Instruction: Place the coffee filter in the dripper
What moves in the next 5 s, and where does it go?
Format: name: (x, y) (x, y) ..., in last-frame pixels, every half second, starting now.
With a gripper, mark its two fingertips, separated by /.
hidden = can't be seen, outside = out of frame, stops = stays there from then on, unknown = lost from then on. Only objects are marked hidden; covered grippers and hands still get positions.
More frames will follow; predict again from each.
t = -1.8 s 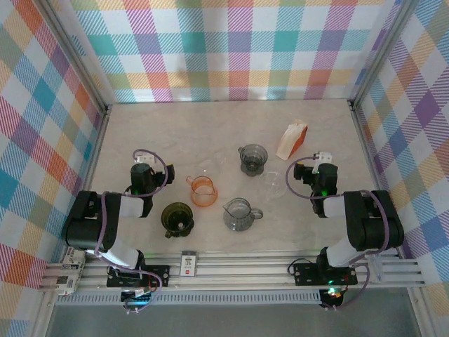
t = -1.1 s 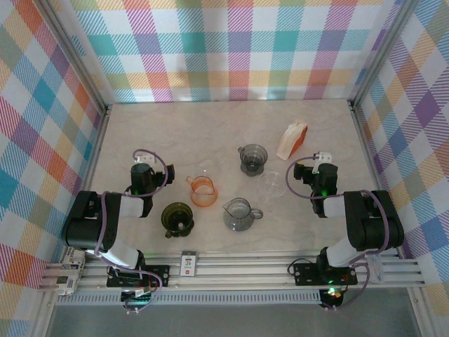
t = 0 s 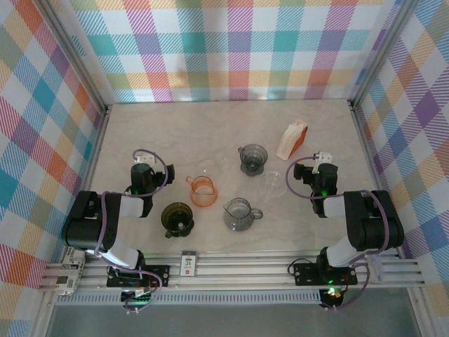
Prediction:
grey glass carafe: (239, 215) (239, 215) (239, 215) (239, 216) (238, 216) (238, 217) (235, 220) stops
clear glass dripper: (272, 185) (272, 185) (272, 185) (272, 185) (272, 185) (272, 185) (272, 185) (271, 185) (270, 185) (267, 181) (251, 188)
robot's left gripper: (144, 167)/(167, 165) (143, 161)/(166, 160) (124, 143)/(146, 130) (149, 151)/(164, 135) (175, 178)/(191, 168) (169, 189)/(186, 178) (164, 195)/(182, 183) stops
robot's right gripper: (301, 163)/(325, 165) (301, 161)/(325, 162) (319, 141)/(341, 155) (274, 158)/(296, 164) (234, 196)/(253, 190) (225, 210)/(242, 203) (222, 213)/(240, 206) (270, 185)/(287, 191) (280, 189)/(288, 193) (282, 188)/(284, 189) (259, 183)/(261, 183)

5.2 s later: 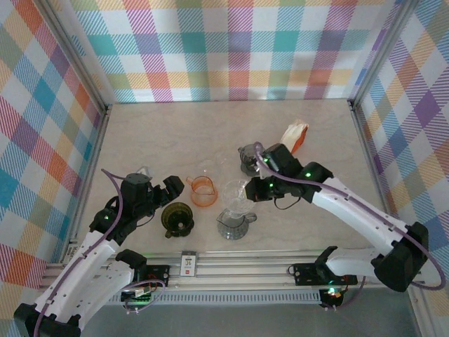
clear glass dripper: (238, 197) (232, 208) stops
orange pack of filters: (293, 140) (293, 140) (293, 140) (293, 140) (292, 140) (292, 140) (292, 140) (292, 140) (292, 140) (292, 144) (291, 151)
robot's right gripper: (247, 193)/(249, 193) (241, 203)/(243, 203) (241, 206)/(242, 206) (234, 203)/(251, 199) (269, 157)/(290, 162) (281, 137)/(303, 147) (281, 131)/(301, 141) (287, 133)/(302, 139) (288, 138)/(301, 141) (284, 145)/(295, 146) (283, 157)/(295, 157)

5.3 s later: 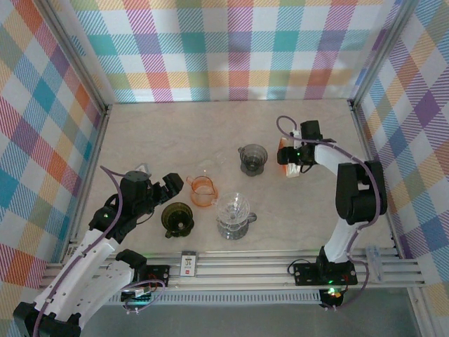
white paper coffee filter: hidden hidden hidden hidden hidden (293, 155) (293, 155) (287, 159) (274, 170) (261, 181) (248, 194)
robot's left gripper: (160, 192)/(179, 180) (160, 192)/(179, 180) (160, 193)/(179, 181) (160, 193)/(179, 181) (160, 193)/(179, 181) (160, 193)/(179, 181) (159, 193)/(178, 181) (159, 193)/(178, 181) (159, 193)/(178, 181) (162, 196)/(181, 184) (166, 198)/(185, 188)
robot's right gripper: (281, 159)/(298, 159) (282, 153)/(299, 155) (286, 150)/(293, 151) (284, 137)/(289, 138) (284, 144)/(288, 144) (283, 144)/(287, 145) (286, 145)/(287, 145) (286, 142)/(287, 143) (292, 139)/(293, 139) (271, 157)/(272, 157) (247, 185)/(248, 185)

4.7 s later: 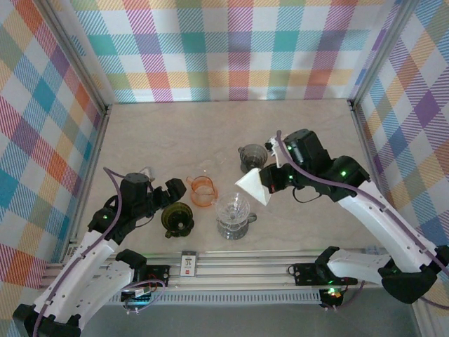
white paper coffee filter: (255, 185) (243, 199) (234, 206) stops
robot's left gripper: (164, 198)/(183, 186) (167, 198)/(186, 188) (169, 199)/(187, 189) (177, 197)/(192, 189) (205, 192)/(220, 193) (207, 199)/(217, 200) (203, 197)/(220, 198) (210, 202)/(222, 203) stops
robot's right gripper: (260, 176)/(261, 175) (238, 190)/(239, 189) (228, 198)/(228, 198) (222, 200)/(235, 194) (240, 199)/(260, 191) (244, 202)/(261, 195) (243, 204)/(262, 197) (242, 204)/(262, 196) (235, 205)/(256, 196) (234, 208)/(254, 200) (234, 210)/(254, 201)

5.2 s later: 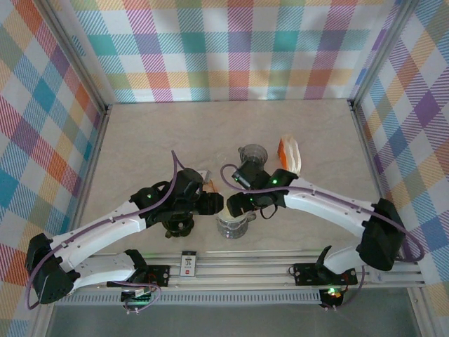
orange glass carafe: (203, 191) (203, 191) (203, 191) (203, 191) (203, 191) (203, 191) (203, 191) (203, 191) (200, 192) (194, 191) (188, 192)
robot's left gripper: (210, 202)/(222, 203) (210, 203)/(222, 203) (211, 203)/(221, 203) (211, 204)/(221, 204) (210, 204)/(222, 204) (208, 199)/(222, 200) (188, 185)/(202, 183) (188, 189)/(200, 187) (186, 189)/(191, 188) (181, 189)/(182, 189) (174, 190)/(174, 189)
robot's right gripper: (234, 207)/(255, 199) (235, 209)/(256, 201) (234, 209)/(255, 201) (239, 203)/(261, 196) (241, 202)/(263, 196) (244, 196)/(267, 190) (253, 189)/(278, 184) (261, 197)/(285, 192) (265, 202)/(290, 197) (270, 212)/(294, 207) (256, 231)/(275, 225)

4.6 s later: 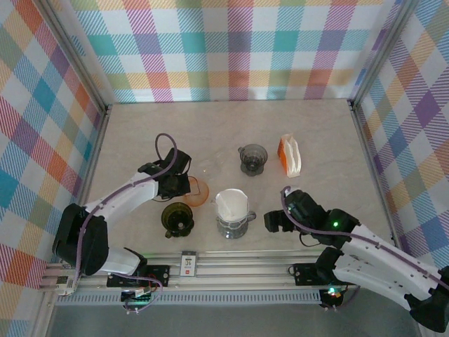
grey glass carafe: (233, 223) (233, 223) (233, 223) (228, 218) (222, 212) (209, 198) (199, 188) (189, 179) (183, 173) stops
clear glass dripper: (232, 209) (232, 209) (232, 209) (227, 204) (221, 197) (206, 181) (195, 172) (184, 162) (177, 157) stops
white paper coffee filter: (232, 205) (232, 205) (232, 205) (227, 200) (221, 193) (206, 177) (194, 167) (182, 158) (175, 152) stops
orange glass carafe: (193, 191) (187, 192) (183, 191) (179, 191) (174, 191) (169, 192) (167, 193) (165, 193) (164, 193) (183, 192) (214, 205)
robot's left gripper: (179, 189)/(180, 189) (173, 190)/(174, 190) (169, 191)/(170, 191) (167, 193)/(168, 193) (159, 191)/(159, 191) (153, 194)/(154, 193) (148, 197)/(149, 197) (148, 197)/(149, 197) (149, 195)/(149, 195) (159, 191)/(160, 191) (210, 200)/(210, 200)
robot's right gripper: (268, 217)/(291, 212) (253, 232)/(271, 226) (241, 233)/(255, 227) (239, 234)/(249, 229) (229, 225)/(238, 220) (215, 209)/(223, 204) (199, 194)/(208, 191) (188, 184)/(198, 181) (196, 190)/(207, 186) (222, 193)/(234, 189) (255, 196)/(271, 193)

